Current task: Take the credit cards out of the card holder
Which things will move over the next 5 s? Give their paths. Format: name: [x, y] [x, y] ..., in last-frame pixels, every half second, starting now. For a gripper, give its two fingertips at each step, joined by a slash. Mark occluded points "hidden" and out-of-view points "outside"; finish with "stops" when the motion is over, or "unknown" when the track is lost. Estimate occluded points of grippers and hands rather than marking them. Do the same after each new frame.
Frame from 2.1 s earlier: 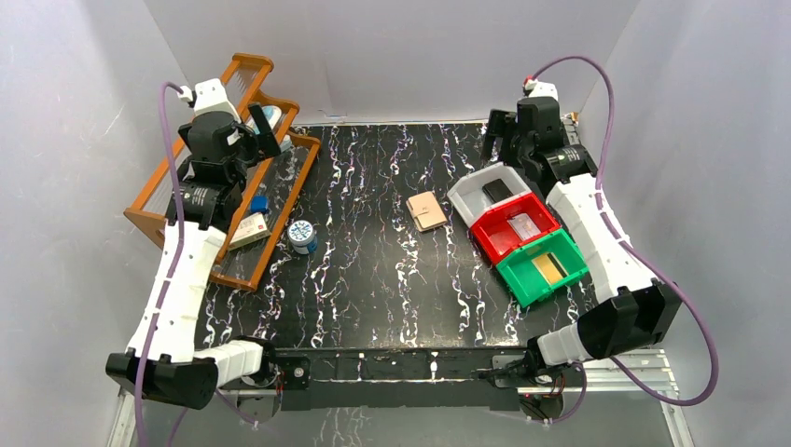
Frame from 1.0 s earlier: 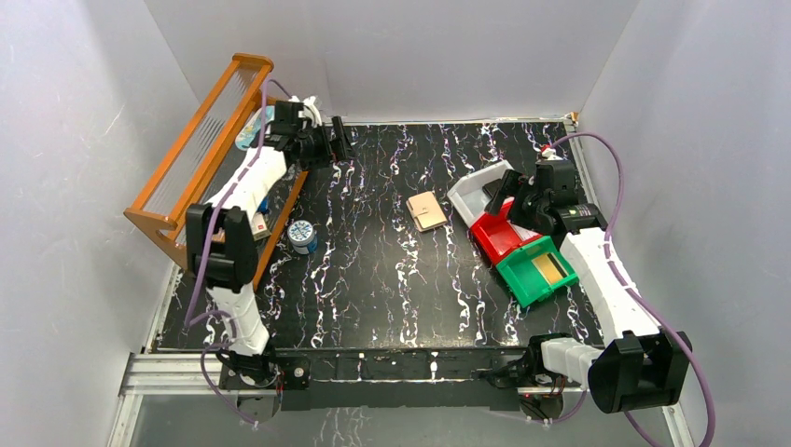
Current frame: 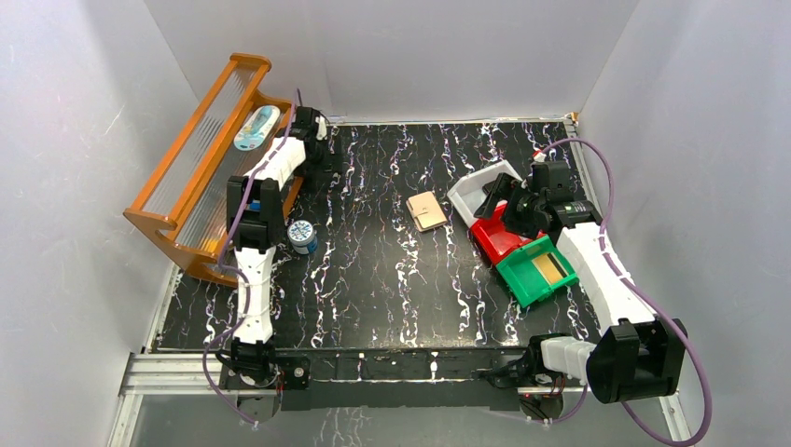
light blue oval package: [257, 127] [243, 126] [234, 126] stops
tan card holder: [426, 211] [426, 211] [426, 211] [426, 211] [426, 211] [426, 212] [418, 245] [413, 279] stops
robot's left gripper: [309, 176]/[339, 173] [293, 174]/[322, 168] [295, 176]/[324, 169] [313, 187]/[341, 181] [334, 238]/[363, 236] [312, 243]/[345, 241] [313, 236]/[346, 233] [314, 220]/[347, 215] [300, 219]/[335, 212] stops
robot's right gripper: [477, 214]/[505, 227] [474, 218]/[501, 232] [466, 216]/[493, 229] [419, 208]/[449, 211] [410, 202]/[438, 202] [408, 218]/[435, 216] [396, 268]/[422, 261] [422, 231]/[458, 231] [485, 206]/[510, 224] [480, 212]/[503, 229] [475, 213]/[498, 230]

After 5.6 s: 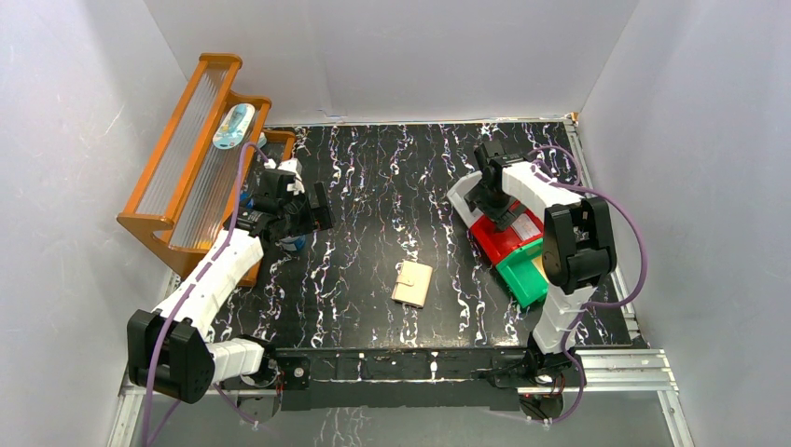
tan card holder: [413, 284] [413, 284] [413, 284] [413, 284] [413, 284] [413, 284] [413, 284] [413, 284] [412, 285] [408, 292] [399, 305]
joined white, red and green bins: [513, 232] [496, 242] [462, 243] [434, 235] [414, 226] [406, 219] [408, 214] stops
robot's left gripper: [300, 227]/[334, 219] [300, 228]/[334, 220] [298, 229]/[333, 220] [280, 224]/[317, 213] [275, 228]/[312, 215] [275, 228]/[311, 215] [277, 229]/[313, 216] [285, 231]/[320, 220] [295, 243]/[330, 237] [324, 255]/[351, 252] [339, 272]/[363, 268]
robot's right gripper: [474, 212]/[495, 231] [455, 223]/[478, 239] [417, 230]/[442, 237] [381, 237]/[407, 235] [372, 229]/[396, 221] [375, 228]/[395, 214] [378, 228]/[401, 211] [391, 225]/[424, 220] [405, 270]/[432, 274] [399, 288]/[417, 288] [393, 278]/[417, 276]

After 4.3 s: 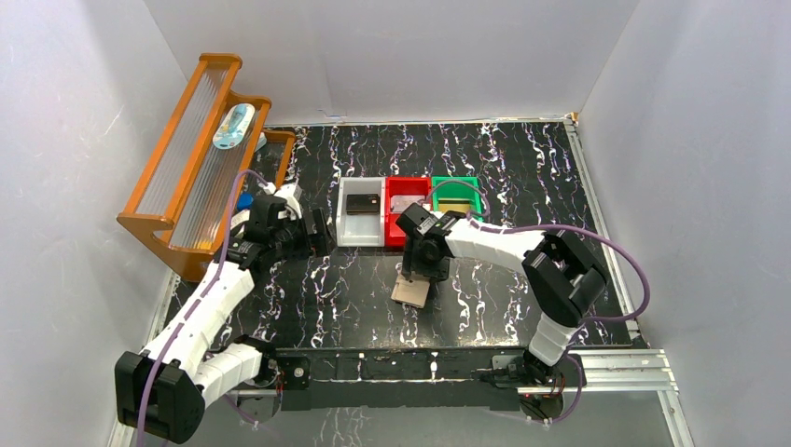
tan card holder: [412, 286] [403, 300] [397, 309] [397, 309] [397, 309] [398, 311] [398, 311] [398, 311] [398, 311] [397, 309] [390, 309]
robot's left gripper: [303, 249]/[336, 244] [333, 264]/[357, 261] [341, 274]/[365, 269] [370, 283]/[390, 285] [382, 290]/[396, 298] [390, 307]/[399, 315] [389, 305]/[401, 316] [390, 304]/[394, 307] [389, 303]/[392, 305] [370, 297]/[382, 302] [357, 297]/[372, 301]
robot's right gripper: [408, 278]/[430, 281] [393, 299]/[414, 297] [409, 279]/[430, 281] [413, 308]/[426, 312] [414, 310]/[426, 314] [413, 309]/[426, 314] [412, 310]/[425, 316] [411, 312]/[424, 317] [400, 301]/[415, 306] stops

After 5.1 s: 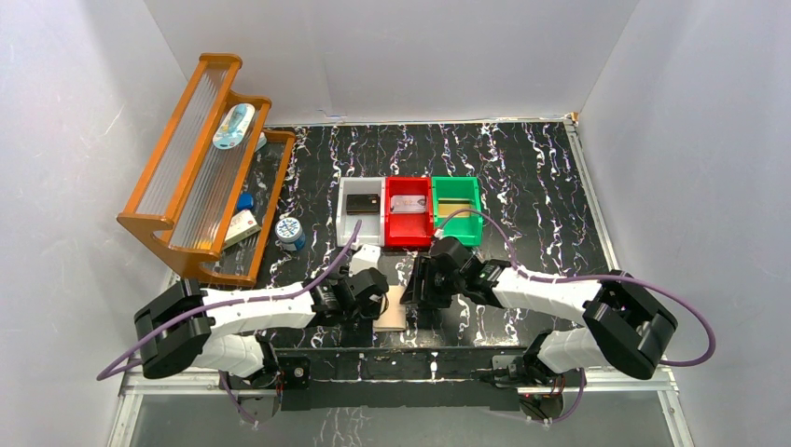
tan card holder: [389, 309] [391, 309] [391, 309] [391, 309] [391, 306] [391, 302] [382, 297] [374, 299] stops
robot's left gripper: [356, 297]/[375, 302] [353, 298]/[368, 301] [357, 297]/[368, 297] [358, 300]/[364, 300] [365, 297]/[367, 297] [385, 276]/[387, 276] [384, 273]/[386, 273] [340, 283]/[342, 283] [332, 297]/[334, 297] stops
robot's right gripper: [401, 300]/[417, 303] [398, 299]/[414, 302] [395, 299]/[411, 302] [394, 300]/[410, 303] [394, 299]/[411, 302] [418, 272]/[440, 277] [418, 280]/[435, 285] [398, 291]/[413, 296] [378, 293]/[394, 297] [377, 297]/[392, 301] [364, 294]/[381, 298]

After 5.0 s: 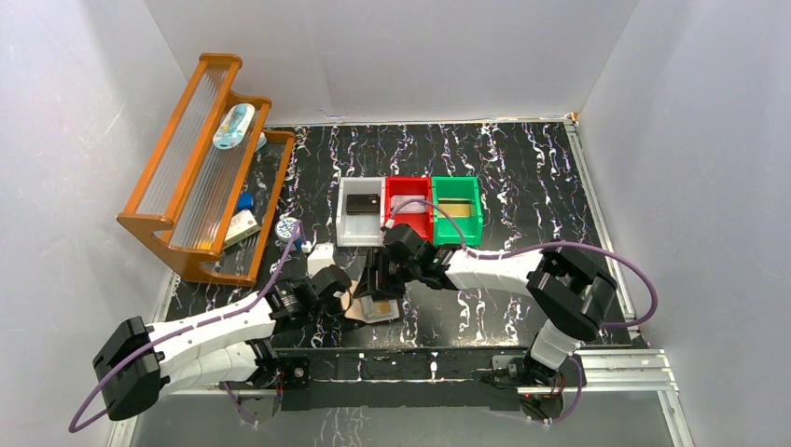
tan card holder: [372, 301] [371, 303] [368, 305] [369, 304] [374, 304] [383, 304] [392, 304] stops
robot's left gripper: [336, 302]/[338, 301] [327, 304]/[338, 303] [308, 298]/[339, 292] [320, 298]/[347, 293] [325, 292]/[347, 288] [344, 301]/[350, 300] [360, 287]/[365, 287] [340, 259]/[374, 257] [369, 252]/[396, 257] [392, 274]/[406, 275] [388, 293]/[398, 292]
robot's right gripper: [354, 295]/[369, 298] [339, 299]/[354, 302] [339, 301]/[358, 305] [348, 297]/[362, 300] [351, 293]/[365, 296] [357, 288]/[370, 291] [397, 284]/[410, 288] [407, 276]/[421, 281] [408, 288]/[420, 295] [404, 299]/[414, 305] [405, 304]/[414, 310]

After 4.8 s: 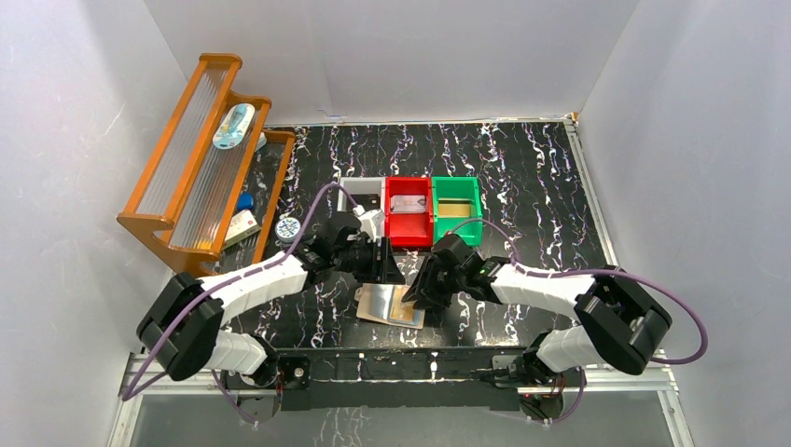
robot's left gripper: [392, 280]/[404, 281] [386, 294]/[395, 294] [380, 293]/[389, 292] [380, 295]/[388, 294] [380, 302]/[387, 301] [379, 303]/[386, 302] [379, 303]/[386, 303] [384, 309]/[388, 308] [385, 310]/[386, 310] [380, 306]/[382, 306] [383, 302]/[390, 300]

